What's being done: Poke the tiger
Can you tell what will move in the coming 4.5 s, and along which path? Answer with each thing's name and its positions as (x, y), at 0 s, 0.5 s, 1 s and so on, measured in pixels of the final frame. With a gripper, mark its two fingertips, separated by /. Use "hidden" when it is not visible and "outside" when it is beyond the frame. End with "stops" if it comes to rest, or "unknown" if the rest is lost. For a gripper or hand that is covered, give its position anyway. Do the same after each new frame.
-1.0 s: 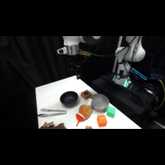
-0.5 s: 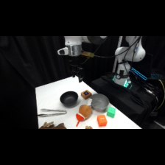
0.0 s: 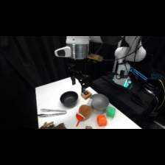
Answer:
black robot gripper: (74, 84)/(83, 92) (71, 104)/(81, 114) outside outside outside outside outside outside outside (66, 101)/(77, 112)

